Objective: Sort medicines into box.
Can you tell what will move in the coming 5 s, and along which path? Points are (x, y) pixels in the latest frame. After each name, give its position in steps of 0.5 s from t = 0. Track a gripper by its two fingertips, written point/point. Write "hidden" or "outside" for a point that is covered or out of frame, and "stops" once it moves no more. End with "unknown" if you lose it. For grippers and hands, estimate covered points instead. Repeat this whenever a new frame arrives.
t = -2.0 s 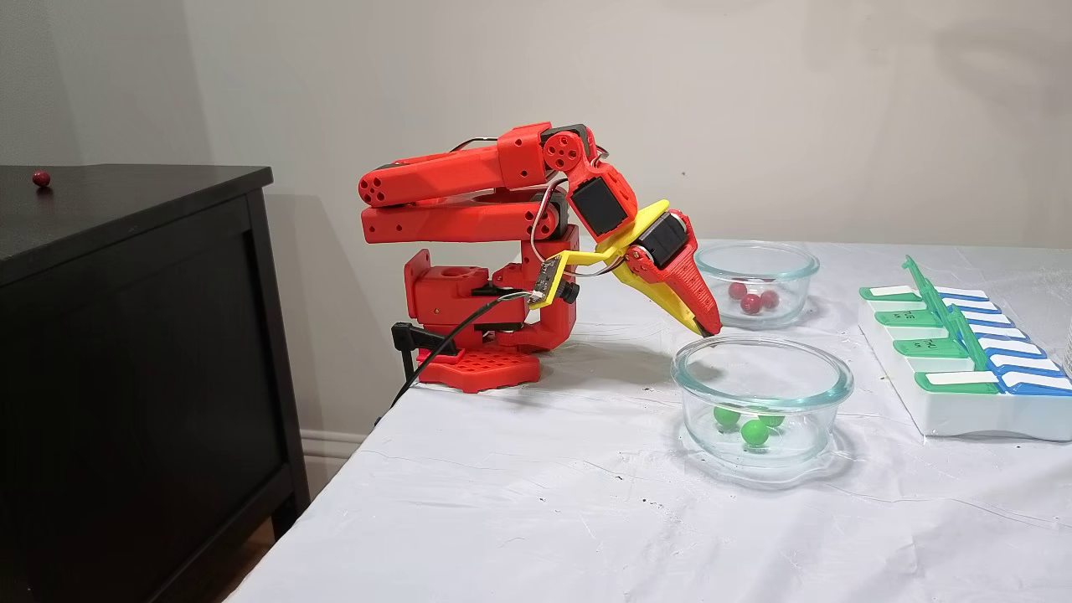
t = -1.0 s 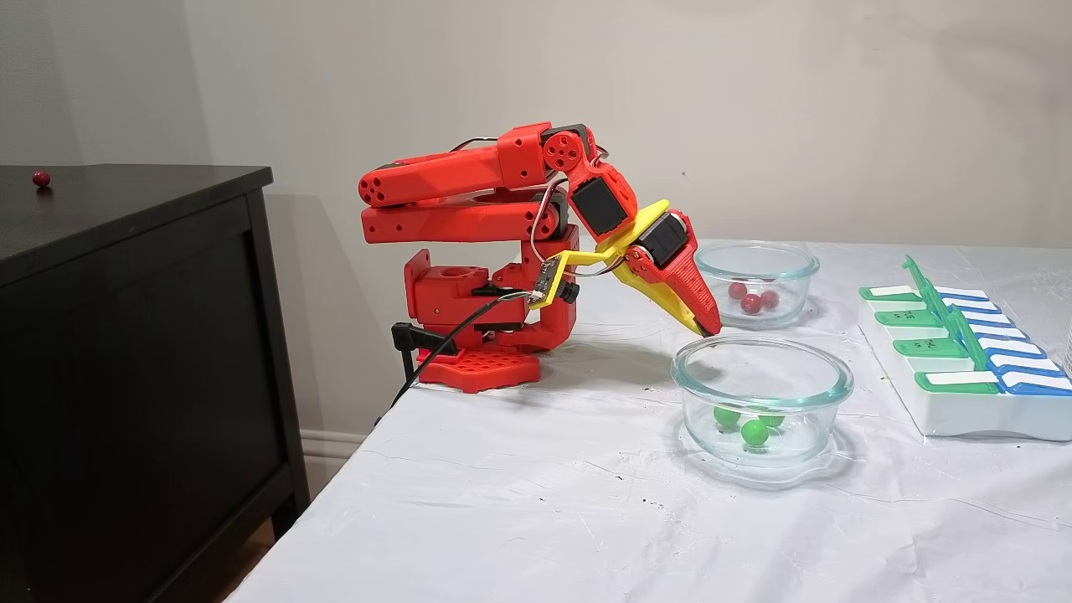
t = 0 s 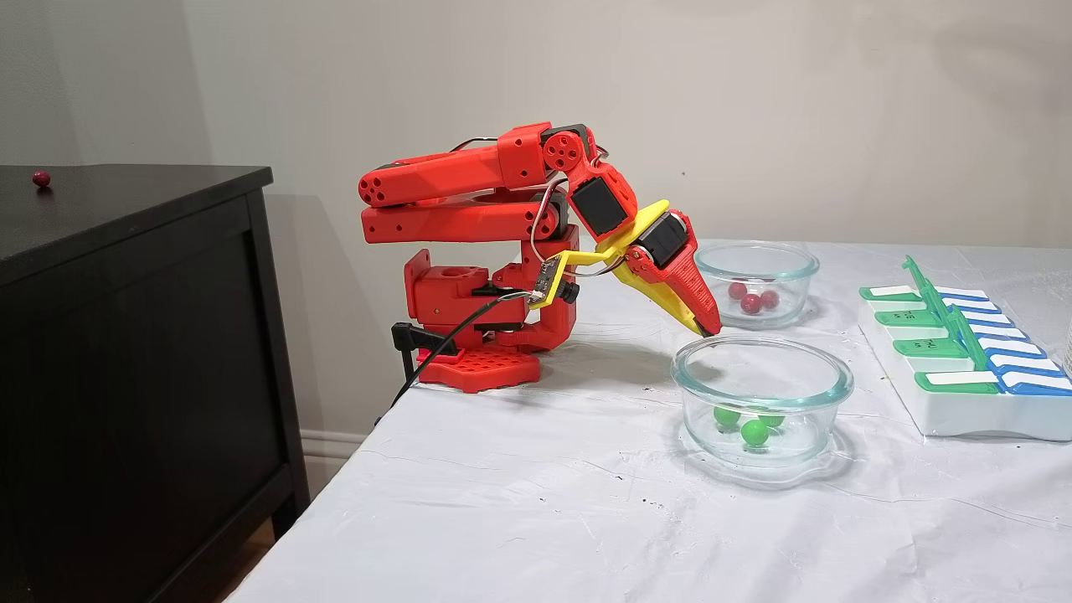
red and yellow gripper: (705, 337)/(717, 330) (705, 337)/(717, 330) (704, 337)/(715, 331) (703, 337)/(714, 332) (716, 306)/(726, 301) (728, 224)/(737, 219) (730, 165)/(739, 157) (742, 231)/(754, 224) (735, 250)/(755, 244) (726, 262)/(755, 257) (719, 278)/(756, 273)

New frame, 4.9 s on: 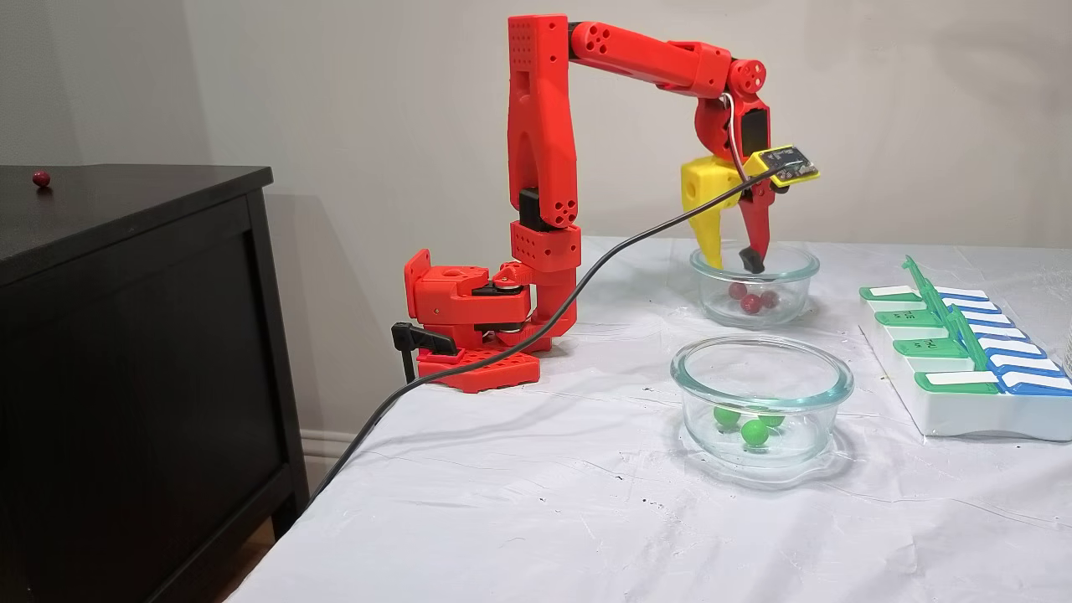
red ball: (769, 300) (769, 300) (762, 295) (750, 292) (738, 289) (746, 266) (760, 239) (788, 232) (861, 289) (867, 286) (874, 282)
red ball: (737, 291) (737, 291) (730, 290) (723, 292) (715, 294) (717, 294) stops
red ball: (750, 303) (750, 303) (745, 301) (734, 301) stops
red and yellow gripper: (719, 275)/(755, 271) (719, 291)/(759, 280) (717, 303)/(752, 293) (710, 300)/(746, 293) (703, 297)/(740, 293) (720, 275)/(752, 271) (742, 249)/(769, 243) (778, 243)/(801, 236) (851, 301)/(876, 294) (858, 297)/(883, 289) (865, 294)/(890, 285)

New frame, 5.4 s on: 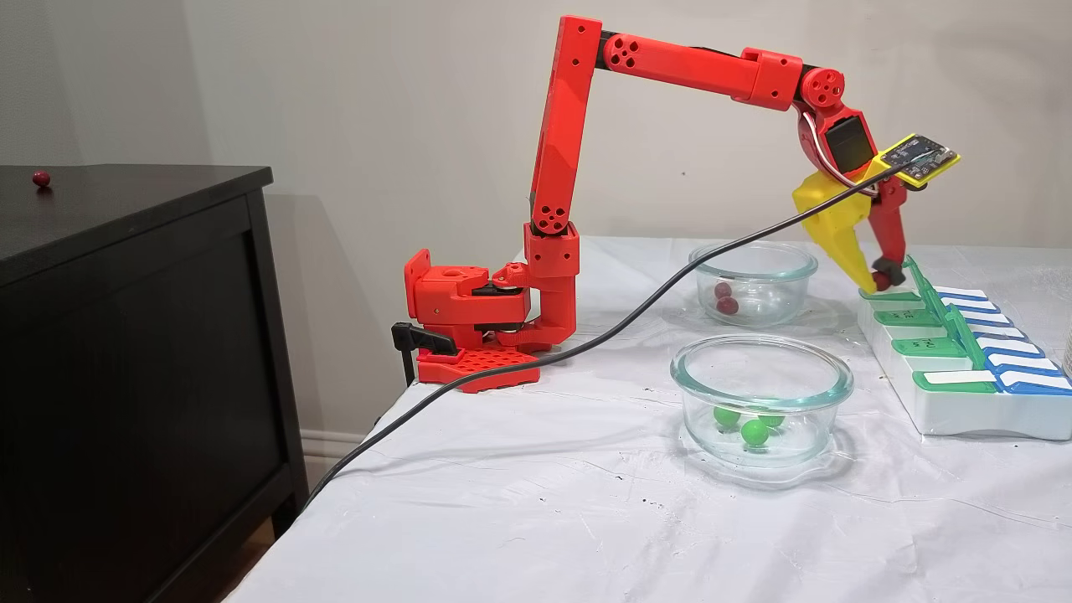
red ball: (724, 291) (724, 291) (724, 291) (724, 291) (724, 291) (722, 291) (718, 291) (715, 291) (737, 280) (791, 257) (846, 233)
red and yellow gripper: (871, 291)/(896, 281) (886, 293)/(919, 276) (827, 266)/(850, 256) (727, 259)/(742, 257) (711, 275)/(746, 271) (715, 297)/(757, 285) (708, 295)/(750, 286) (702, 294)/(737, 289) (726, 291)/(750, 285) (781, 268)/(806, 261) (836, 245)/(863, 236)

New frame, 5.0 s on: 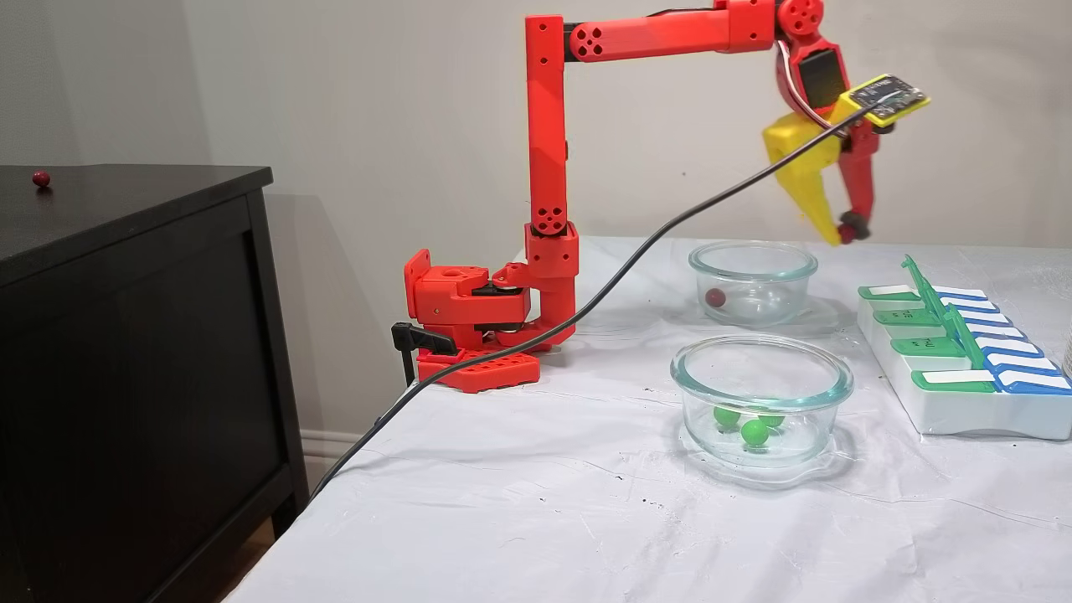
red and yellow gripper: (836, 245)/(863, 236) (857, 273)/(888, 264) (878, 301)/(914, 291) (900, 330)/(940, 318) (831, 266)/(851, 260) (754, 263)/(767, 260) (726, 282)/(755, 274) (711, 291)/(744, 282) (703, 293)/(733, 286) (704, 297)/(730, 292) (706, 302)/(730, 298)

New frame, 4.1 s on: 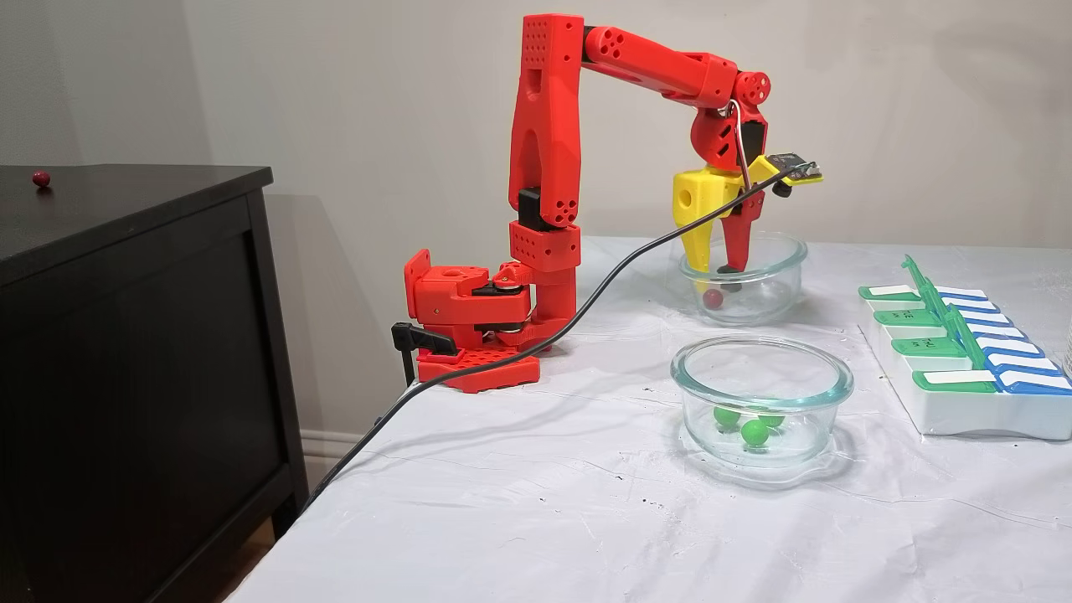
red ball: (712, 298) (714, 299) (717, 301) (718, 301) (716, 301) (717, 295) (739, 271) (806, 286) (874, 301) (930, 316) (938, 327)
red and yellow gripper: (702, 293)/(730, 286) (704, 298)/(730, 293) (707, 303)/(730, 299) (707, 306)/(729, 302) (704, 304)/(724, 300) (705, 297)/(726, 294) (727, 278)/(751, 272) (793, 293)/(820, 286) (858, 308)/(889, 299) (913, 322)/(946, 312) (921, 334)/(955, 324)

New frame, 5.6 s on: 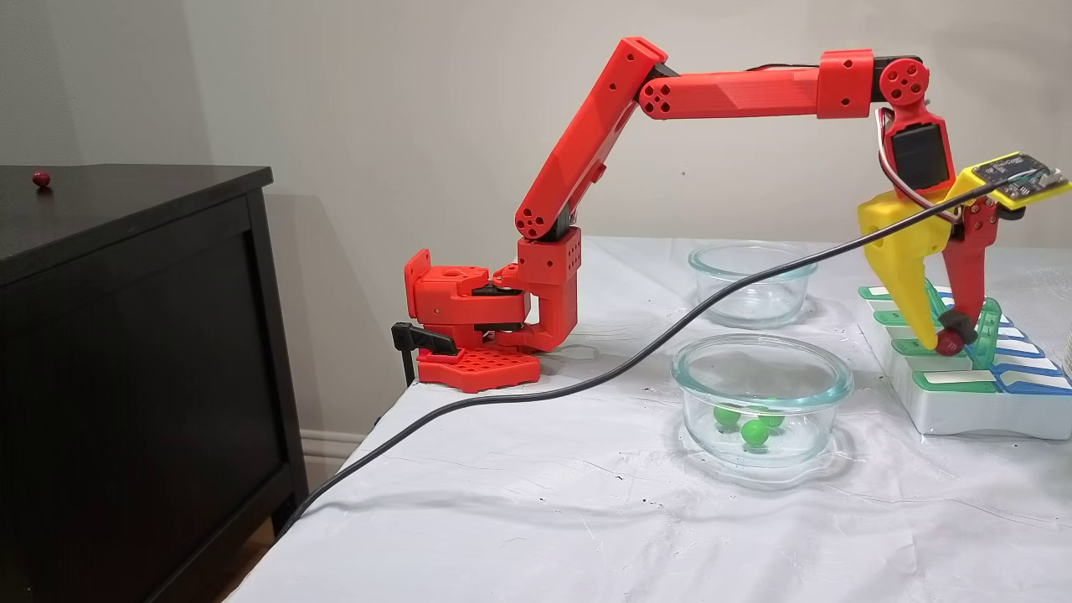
red and yellow gripper: (931, 348)/(965, 338) (908, 343)/(953, 332) (799, 303)/(816, 303) (764, 333)/(785, 329) (729, 363)/(755, 355) (717, 382)/(743, 374) (712, 400)/(736, 390) (706, 417)/(728, 407) (703, 426)/(725, 415) (703, 429)/(726, 417) (709, 430)/(733, 418)

